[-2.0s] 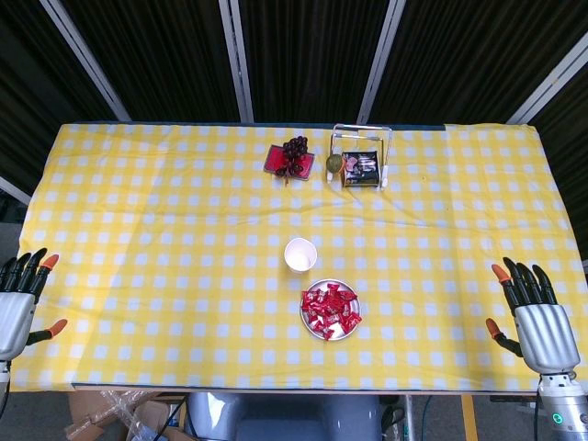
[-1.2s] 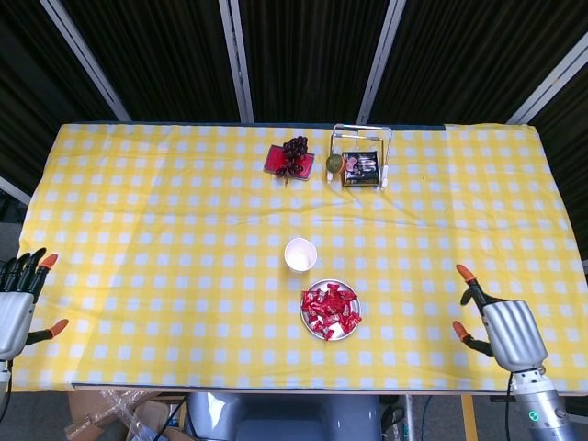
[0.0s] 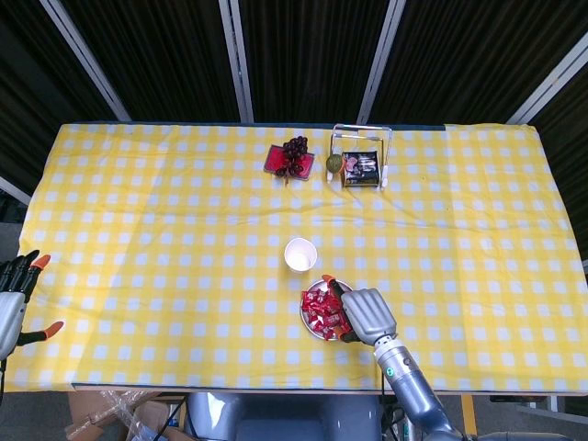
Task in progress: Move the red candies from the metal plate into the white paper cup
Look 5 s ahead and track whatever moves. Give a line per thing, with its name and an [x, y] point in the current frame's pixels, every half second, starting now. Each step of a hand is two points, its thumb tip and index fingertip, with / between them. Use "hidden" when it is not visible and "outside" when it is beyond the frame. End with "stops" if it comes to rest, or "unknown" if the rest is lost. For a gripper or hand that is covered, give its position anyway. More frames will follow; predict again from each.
red wrapped candy: [322, 308] [322, 308] [322, 308] [321, 308] [319, 308] [317, 304] [311, 289] [297, 258] [296, 252] [291, 255] [291, 255]
right robot hand: [334, 328]/[323, 276] [331, 329]/[321, 281] [330, 330]/[321, 288] [331, 327]/[326, 294] [328, 318]/[326, 302] [324, 309]/[323, 301] [322, 293]/[319, 286] [308, 262]/[305, 255] [306, 255]/[304, 249] [301, 259]/[300, 253] [300, 256]/[298, 250]

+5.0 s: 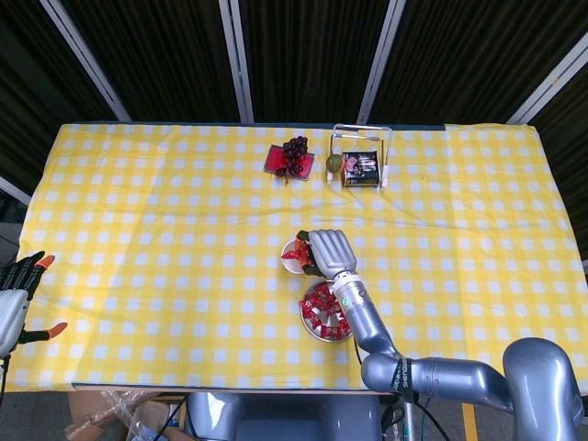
red wrapped candy: [317, 300] [317, 300] [317, 300] [317, 300] [317, 300] [317, 300] [319, 301] [321, 304] [321, 299] [314, 273] [302, 264]
left robot hand: [67, 323]/[54, 256] [67, 323]/[54, 256] [67, 322]/[54, 256] [65, 321]/[51, 255] [61, 320]/[47, 253] [57, 320]/[42, 253] [57, 319]/[40, 253] [57, 319]/[41, 253] [58, 320]/[42, 253] stops
right robot hand: [300, 256]/[298, 250] [297, 256]/[291, 240] [298, 253]/[291, 234] [304, 265]/[296, 242] [307, 304]/[298, 273] [312, 313]/[306, 287] [318, 312]/[315, 290] [322, 310]/[320, 299] [322, 304]/[321, 295] [314, 278]/[313, 267] [303, 268]/[302, 257]

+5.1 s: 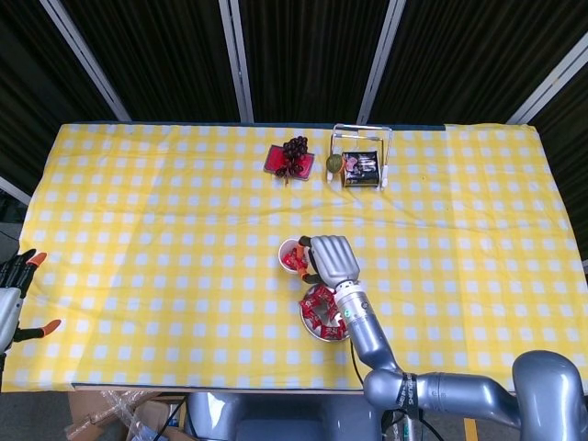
red wrapped candy: [334, 308] [334, 308] [334, 308] [334, 308] [334, 309] [332, 313] [330, 314] [325, 303] [312, 279] [299, 260] [294, 257]
red wrapped candy: [347, 322] [347, 322] [347, 322] [347, 323] [345, 323] hidden [362, 340] [365, 341] [365, 341] hidden hidden
red wrapped candy: [342, 330] [342, 330] [342, 330] [342, 330] [342, 330] [345, 334] [353, 352] [353, 367] stops
right robot hand: [300, 267]/[300, 256] [299, 263]/[292, 243] [322, 300]/[314, 271] [333, 318]/[328, 287] [332, 326]/[330, 295] [331, 321]/[332, 302] [328, 317]/[329, 306] [322, 308]/[322, 297] [309, 284]/[309, 274] [296, 264]/[297, 254] [290, 262]/[291, 252]

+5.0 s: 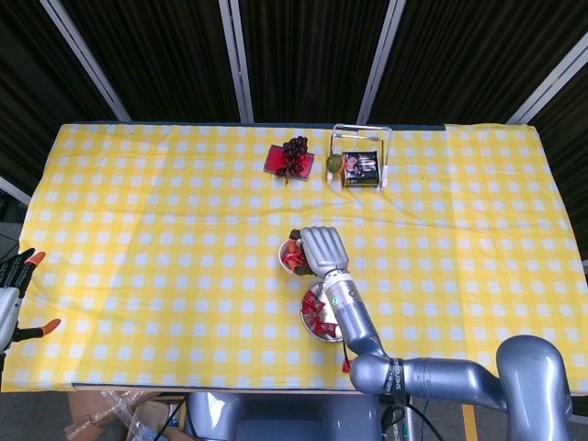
right robot hand: [290, 262]/[291, 252] [287, 256]/[285, 244] [290, 255]/[285, 233] [291, 257]/[284, 221] [292, 266]/[286, 225] [316, 290]/[304, 255] [357, 329]/[344, 299] [370, 344]/[359, 319] [374, 346]/[367, 326] [373, 348]/[369, 336] [369, 350]/[367, 340]

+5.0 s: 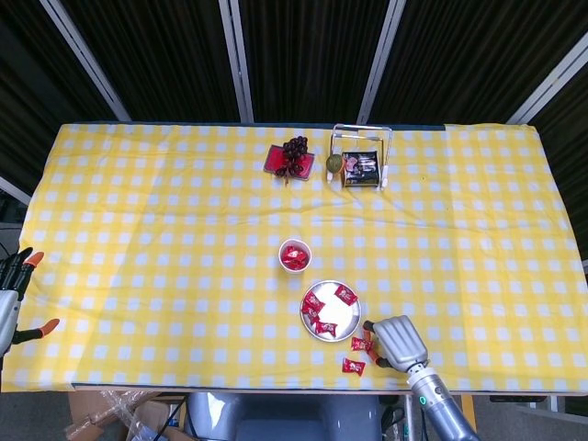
red wrapped candy: [362, 345] [358, 346] [359, 332] [363, 308] [332, 270] [305, 255] [295, 255] stops
right robot hand: [369, 350]/[367, 340] [366, 350]/[362, 340] [368, 336]/[363, 327] [371, 311]/[368, 304] [340, 273]/[336, 266] [313, 257]/[311, 250] [303, 257]/[299, 248] [307, 256]/[300, 241] [328, 289]/[316, 270] [357, 352]/[340, 329] [364, 377]/[346, 354]

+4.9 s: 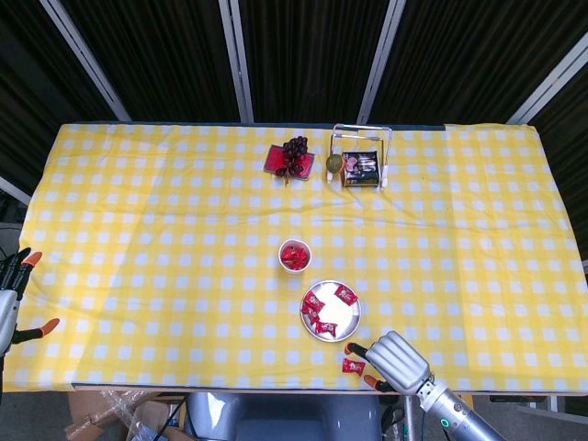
red wrapped candy: [353, 367] [353, 367] [353, 367] [356, 369] [357, 370] [357, 358] [351, 300] [324, 268] [306, 260] [298, 258] [289, 244]
right robot hand: [365, 377]/[346, 353] [362, 380]/[345, 358] [360, 378]/[346, 359] [363, 375]/[352, 361] [361, 373]/[355, 363] [361, 363]/[355, 354] [356, 306]/[350, 294] [328, 274]/[322, 264] [311, 265]/[305, 253] [304, 265]/[298, 251] [305, 268]/[293, 242]

